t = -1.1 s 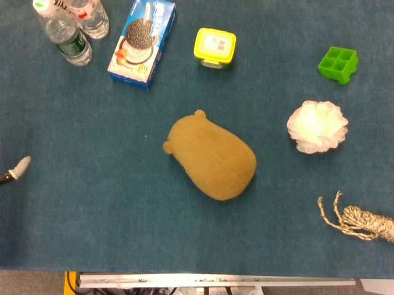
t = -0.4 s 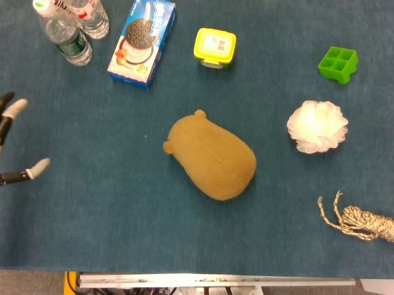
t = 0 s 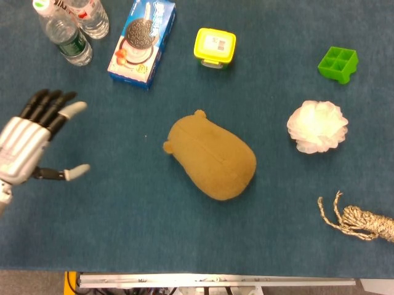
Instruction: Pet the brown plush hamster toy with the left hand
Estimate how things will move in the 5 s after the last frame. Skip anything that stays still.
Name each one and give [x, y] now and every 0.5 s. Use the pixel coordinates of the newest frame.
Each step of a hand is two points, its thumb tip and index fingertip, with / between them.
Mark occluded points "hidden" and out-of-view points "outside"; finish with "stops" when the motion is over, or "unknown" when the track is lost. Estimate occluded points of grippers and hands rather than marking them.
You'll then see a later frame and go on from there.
brown plush hamster toy: [211, 156] [211, 156] [211, 156] [211, 156] [211, 156] [211, 156] [207, 154] [206, 153] [208, 154] [203, 150] [196, 143]
five-fingered robot hand: [89, 167]/[86, 104] [144, 179]/[161, 126] [180, 197]/[205, 147] [202, 209]/[231, 163] [221, 216]/[253, 175] [230, 214]/[263, 175] [226, 207]/[256, 168] [222, 205]/[252, 164] [234, 216]/[266, 175] [233, 211]/[264, 171] [221, 193]/[247, 152]

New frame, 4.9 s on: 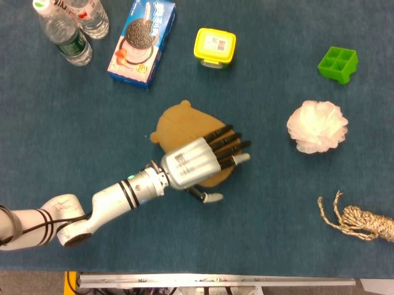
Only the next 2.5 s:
brown plush hamster toy: [197, 144] [190, 136] [193, 140] [206, 150] stops
five-fingered robot hand: [223, 197]/[250, 156] [212, 179]/[234, 135] [214, 189]/[238, 144] [211, 181]/[234, 134] [185, 160]/[201, 109] [130, 136]/[132, 82]

